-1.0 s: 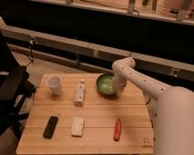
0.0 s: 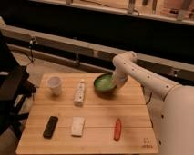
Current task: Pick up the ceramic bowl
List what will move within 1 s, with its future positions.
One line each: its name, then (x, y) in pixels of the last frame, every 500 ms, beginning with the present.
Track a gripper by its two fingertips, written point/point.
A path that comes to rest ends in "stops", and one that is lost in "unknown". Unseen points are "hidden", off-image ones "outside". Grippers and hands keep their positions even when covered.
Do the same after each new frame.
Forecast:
green ceramic bowl: (105, 84) (105, 82) (105, 80)
robot's right gripper: (118, 89)/(116, 87) (118, 86)/(116, 85) (118, 84)/(116, 83)

